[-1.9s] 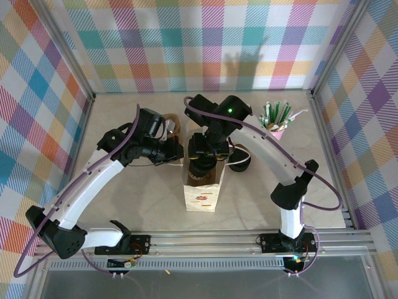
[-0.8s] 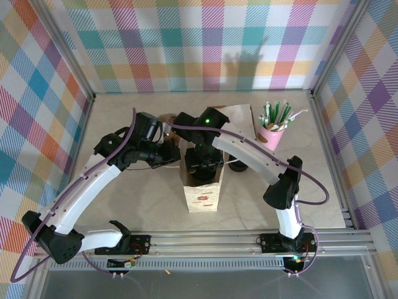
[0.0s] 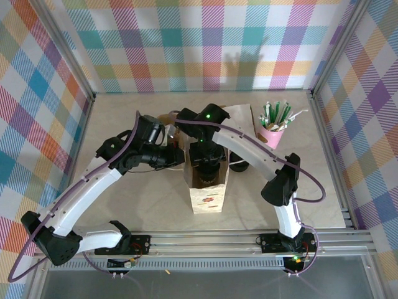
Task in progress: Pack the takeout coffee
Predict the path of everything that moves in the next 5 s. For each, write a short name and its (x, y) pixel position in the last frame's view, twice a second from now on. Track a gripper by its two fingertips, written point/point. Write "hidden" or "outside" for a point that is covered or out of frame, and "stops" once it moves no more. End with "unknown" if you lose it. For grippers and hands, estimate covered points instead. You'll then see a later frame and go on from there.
black lidded coffee cup: (208, 171) (211, 171) (210, 171) (208, 167) (205, 165) (205, 166) (205, 167) (204, 166) (203, 165) stops
robot's left gripper: (185, 159)/(185, 159) (182, 163)/(182, 163) (182, 160)/(182, 160) (178, 160)/(186, 159) (181, 163)/(182, 163) (180, 166)/(180, 166) (175, 169)/(180, 169) (178, 170)/(179, 170) stops
robot's right gripper: (200, 163)/(216, 161) (204, 166)/(220, 162) (203, 165)/(219, 161) (202, 162)/(217, 158) (197, 158)/(213, 154) (198, 160)/(213, 155) (199, 163)/(214, 156) (197, 159)/(211, 153) (197, 160)/(211, 154) stops

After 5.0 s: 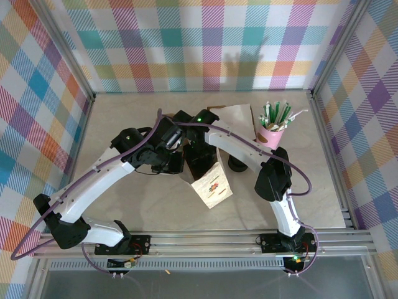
robot's left gripper: (180, 168)/(180, 168) (178, 168)/(178, 168) (176, 169)/(176, 169) (175, 169)/(175, 169) (175, 169)/(175, 169) (173, 169)/(176, 169) (168, 168)/(177, 169) (165, 165)/(178, 166) (166, 164)/(179, 165) (168, 162)/(181, 162) (170, 159)/(182, 158)
robot's right gripper: (195, 160)/(208, 154) (193, 162)/(210, 154) (192, 165)/(210, 156) (191, 166)/(212, 155) (189, 166)/(210, 156) (188, 166)/(209, 156) (188, 166)/(209, 156) (189, 163)/(207, 155) (190, 162)/(209, 154) (192, 160)/(211, 152) (193, 158)/(211, 151)

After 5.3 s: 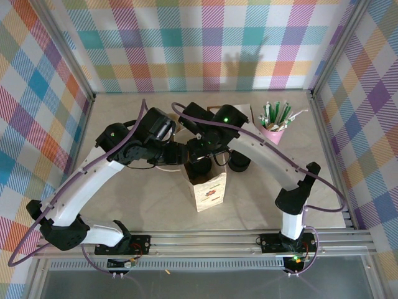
robot's left gripper: (171, 157)/(184, 156) (175, 151)/(187, 151) (172, 131)/(189, 134) (163, 118)/(181, 123) (161, 108)/(179, 113) (150, 105)/(168, 109) (179, 93)/(194, 98) (176, 122)/(188, 126) (185, 132)/(194, 133) (185, 132)/(194, 134) (175, 140)/(185, 142)
robot's right gripper: (195, 156)/(212, 150) (198, 152)/(215, 146) (199, 145)/(217, 139) (215, 129)/(233, 123) (219, 121)/(236, 117) (233, 102)/(251, 101) (240, 98)/(256, 95) (244, 124)/(259, 123) (247, 132)/(263, 130) (252, 130)/(271, 129) (264, 128)/(283, 129)

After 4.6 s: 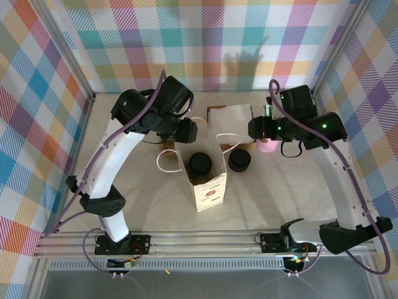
robot's left gripper: (183, 134)/(192, 136) (175, 141)/(185, 143) (176, 149)/(185, 150) (178, 152)/(187, 153) (180, 151)/(188, 153) (183, 152)/(191, 154) (184, 152)/(192, 154) (184, 152)/(192, 154) (184, 153)/(193, 154) (185, 154)/(194, 156) (186, 156)/(195, 158)
robot's right gripper: (252, 129)/(270, 129) (270, 127)/(287, 129) (289, 116)/(300, 119) (297, 111)/(306, 115) (297, 111)/(306, 115) (296, 112)/(305, 116) (298, 109)/(304, 112) (299, 109)/(302, 110) stops

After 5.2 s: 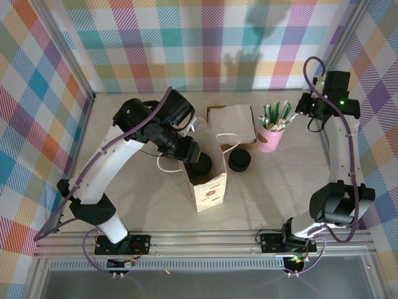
white paper-wrapped straw: (287, 121) (292, 111) (294, 112) (289, 105) (284, 98) (265, 102) (238, 113) (233, 136) (218, 159) (216, 168) (214, 171)
robot's left gripper: (186, 156)/(195, 158) (185, 157)/(194, 159) (186, 156)/(194, 159) (187, 156)/(195, 158) (188, 157)/(196, 160) (186, 159)/(193, 161) (179, 163)/(187, 166) (173, 167)/(180, 169) (171, 169)/(177, 172) (181, 166)/(188, 170) (179, 167)/(186, 171)
robot's right gripper: (302, 106)/(303, 106) (313, 92)/(314, 92) (319, 91)/(320, 91) (321, 87)/(322, 88) (318, 81)/(319, 81) (284, 84)/(284, 84) (264, 93)/(265, 93) (255, 114)/(256, 114) (225, 135)/(225, 135) (220, 141)/(220, 141) (219, 147)/(219, 147)

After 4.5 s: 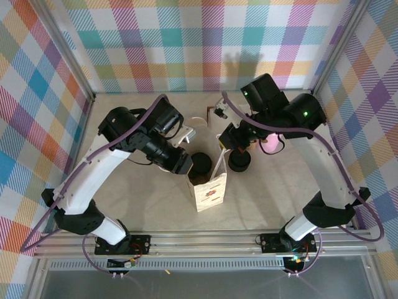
white paper-wrapped straw: (216, 168) (214, 171) (211, 175) (195, 178) (190, 172) stops
robot's left gripper: (181, 166)/(188, 170) (179, 167)/(186, 171) (176, 168)/(184, 173) (174, 172)/(181, 176) (173, 172)/(181, 176) (173, 173)/(180, 177) (169, 172)/(177, 177) (170, 167)/(178, 171) (162, 140)/(172, 143) (158, 112)/(173, 113) (169, 108)/(185, 107)
robot's right gripper: (220, 141)/(220, 141) (219, 147)/(219, 147) (217, 153)/(218, 151) (216, 158)/(218, 155) (215, 159)/(217, 157) (215, 160)/(218, 156) (215, 157)/(220, 151) (214, 150)/(219, 142) (218, 120)/(230, 108) (237, 88)/(256, 86) (224, 105)/(242, 106)

